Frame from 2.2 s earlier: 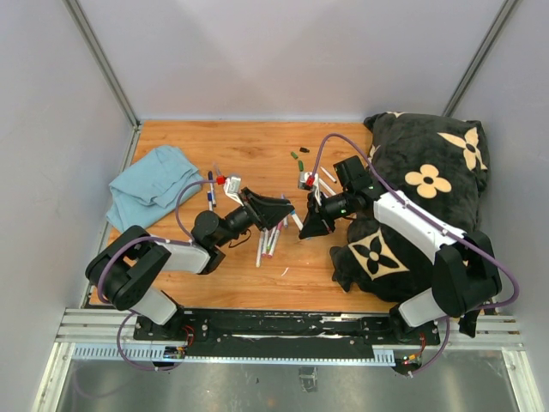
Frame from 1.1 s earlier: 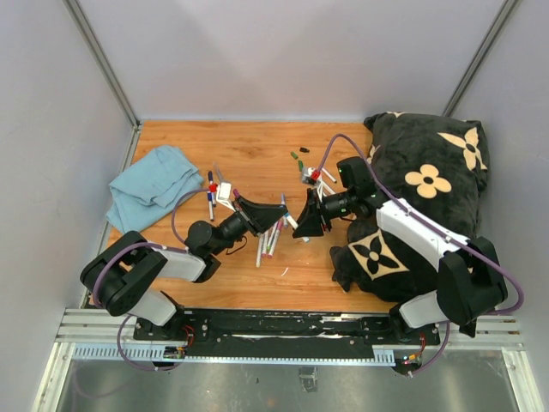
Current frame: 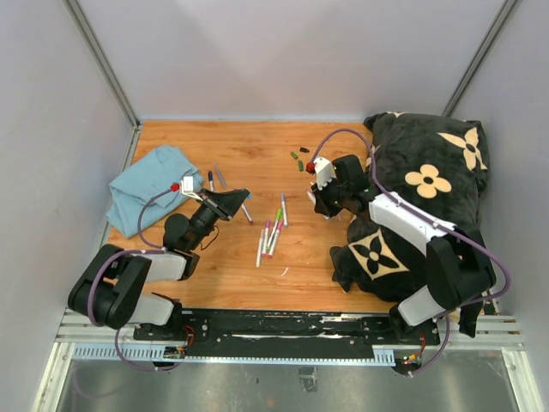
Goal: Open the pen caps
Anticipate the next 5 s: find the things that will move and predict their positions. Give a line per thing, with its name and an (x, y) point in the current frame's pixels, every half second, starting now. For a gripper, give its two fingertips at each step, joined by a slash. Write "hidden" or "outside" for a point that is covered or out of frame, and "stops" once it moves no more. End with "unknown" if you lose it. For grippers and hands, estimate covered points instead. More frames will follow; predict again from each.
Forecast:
robot's left gripper: (246, 190)/(247, 190) (243, 204)/(245, 204) (249, 211)/(250, 211) (248, 211)/(250, 211) (249, 211)/(250, 211) (249, 211)/(251, 212) (251, 212)/(252, 212) (254, 211)/(255, 211) (255, 211)/(257, 211) (261, 205)/(263, 205) (285, 186)/(286, 186)
robot's right gripper: (317, 208)/(318, 207) (319, 197)/(320, 196) (321, 204)/(323, 201) (321, 205)/(324, 201) (320, 200)/(327, 193) (318, 201)/(327, 188) (314, 201)/(321, 187) (312, 202)/(319, 187) (311, 202)/(318, 187) (311, 203)/(317, 188) (316, 199)/(324, 184)

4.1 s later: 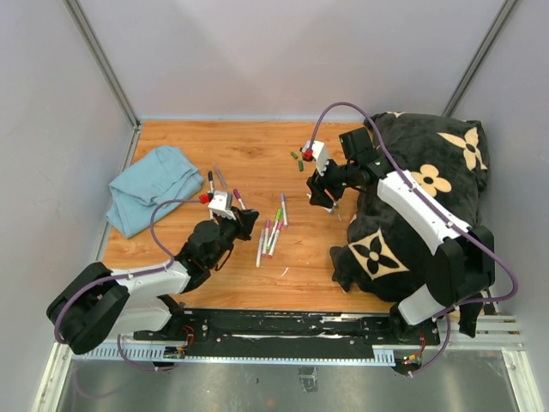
robot's left gripper: (255, 211)/(257, 211) (266, 200)/(267, 201) (288, 182)/(289, 182) (285, 178)/(287, 177) (283, 179)/(290, 176) (255, 183)/(273, 182) (234, 213)/(258, 219) (232, 210)/(256, 216) (230, 211)/(255, 217) (225, 213)/(251, 219) (225, 213)/(251, 219)
robot's right gripper: (311, 202)/(318, 187) (311, 203)/(318, 188) (320, 198)/(328, 184) (320, 198)/(329, 184) (320, 198)/(329, 184) (315, 204)/(323, 189) (313, 204)/(321, 189) (297, 215)/(305, 199) (292, 213)/(303, 197) (284, 208)/(297, 197) (282, 211)/(289, 206)

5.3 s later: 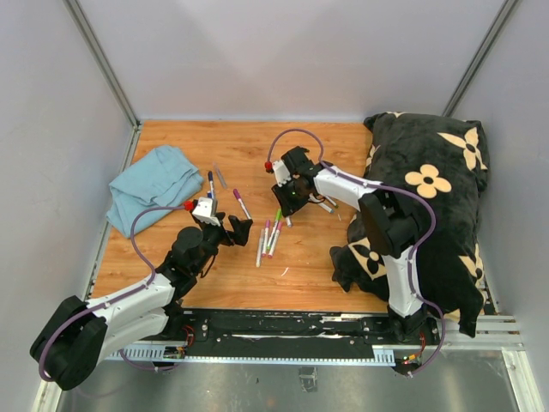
white pen with lavender tip: (286, 212) (297, 218) (306, 223) (307, 223) (306, 223) (307, 221) (305, 217) (302, 214) (299, 212) (295, 211) (294, 211)
lavender pen cap: hidden hidden (292, 214) hidden (292, 215) (292, 212) (290, 207) (287, 203) (285, 199) (281, 197) (280, 196)
robot's left gripper: (224, 213)/(251, 219) (224, 212)/(250, 218) (224, 211)/(250, 216) (223, 211)/(249, 217) (227, 212)/(251, 219) (244, 223)/(261, 228) (251, 223)/(264, 227) (253, 223)/(266, 226) (255, 224)/(267, 226) (256, 223)/(268, 225) (260, 214)/(271, 217)
robot's right gripper: (284, 215)/(288, 212) (298, 220)/(300, 217) (308, 227)/(311, 224) (309, 229)/(313, 223) (311, 227)/(312, 224) (311, 226)/(312, 225) (307, 218)/(308, 217) (306, 216)/(306, 215) (303, 215)/(303, 214) (299, 215)/(300, 214) (298, 214)/(298, 212)

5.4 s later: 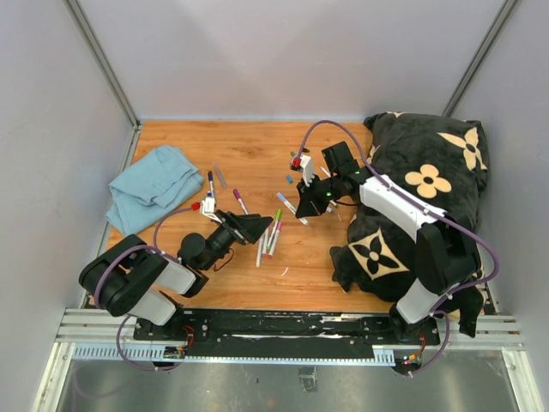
white pen with lavender tip: (293, 210) (293, 210) (291, 211) (291, 212) (290, 214) (290, 214) (290, 215) (285, 215) (282, 212) (292, 215) (302, 218)
robot's left gripper: (260, 215)/(271, 217) (266, 214)/(277, 213) (271, 206)/(282, 204) (271, 204)/(280, 201) (276, 195)/(281, 192) (281, 197)/(282, 196) (280, 199)/(281, 198) (278, 201)/(279, 201) (252, 181)/(253, 181) (225, 171)/(225, 171) (226, 203)/(227, 204)
robot's right gripper: (297, 214)/(298, 213) (296, 215)/(297, 214) (295, 216)/(295, 215) (295, 216)/(295, 215) (293, 218)/(293, 217) (293, 218)/(293, 217) (289, 224)/(294, 214) (287, 224)/(287, 222) (277, 219)/(277, 216) (287, 228)/(287, 226) (302, 221)/(303, 218)

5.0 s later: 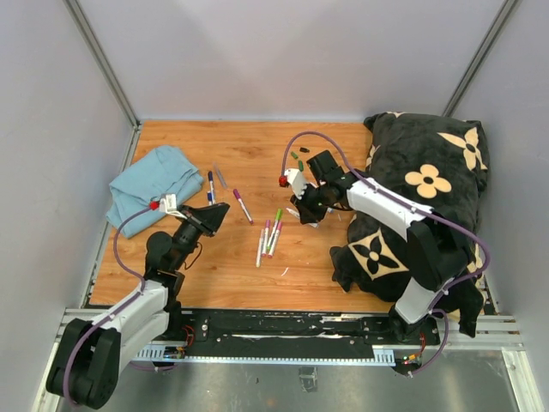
white pen with lavender tip: (302, 218) (315, 217) (318, 215) stops
robot's left gripper: (226, 204)/(227, 204) (241, 222)/(242, 222) (243, 225)/(245, 225) (257, 205)/(259, 205) (276, 183)/(277, 183) (281, 186)/(285, 185) (275, 188)/(285, 185) (269, 164)/(289, 159) (290, 151)/(315, 146) (281, 162)/(308, 162) (245, 219)/(272, 229)
robot's right gripper: (302, 221)/(304, 218) (319, 220)/(321, 217) (317, 217)/(323, 210) (315, 202)/(322, 194) (315, 200)/(322, 191) (319, 197)/(326, 189) (318, 198)/(325, 190) (317, 197)/(325, 189) (318, 196)/(325, 187) (318, 194)/(326, 183) (324, 205)/(332, 191)

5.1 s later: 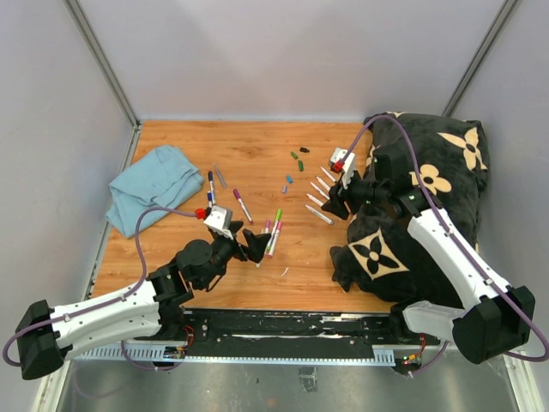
robot's left gripper: (243, 222)/(270, 232) (243, 223)/(271, 235) (246, 230)/(273, 244) (248, 233)/(274, 246) (248, 230)/(275, 243) (251, 231)/(276, 243) (253, 232)/(278, 244) (256, 227)/(281, 239) (259, 226)/(283, 238) stops

